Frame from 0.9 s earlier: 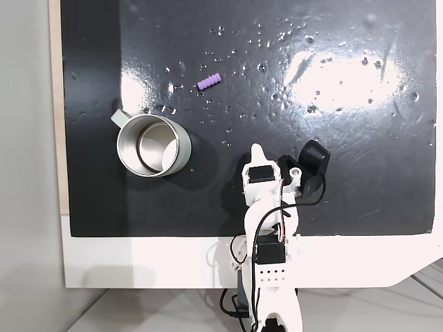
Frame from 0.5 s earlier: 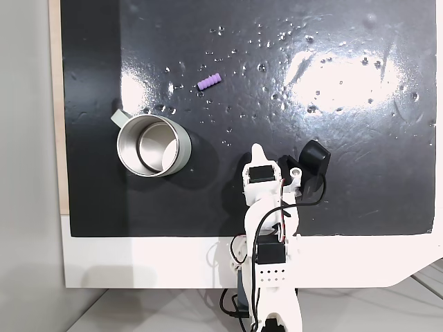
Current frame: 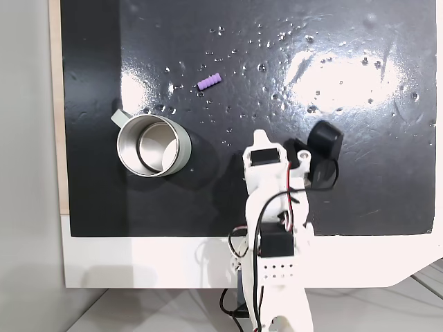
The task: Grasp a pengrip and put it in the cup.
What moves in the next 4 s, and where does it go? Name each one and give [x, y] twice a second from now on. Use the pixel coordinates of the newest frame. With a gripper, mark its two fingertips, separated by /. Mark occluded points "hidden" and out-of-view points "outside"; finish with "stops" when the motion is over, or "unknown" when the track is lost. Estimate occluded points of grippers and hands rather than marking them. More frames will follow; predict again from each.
gripper: [263, 128]/[263, 128] [252, 85]/[251, 76] [249, 68]/[247, 52] [229, 73]/[227, 56] [215, 81]/[212, 64] [217, 84]/[217, 84] [210, 72]/[210, 71] [158, 126]/[157, 125] [150, 137]/[140, 129]

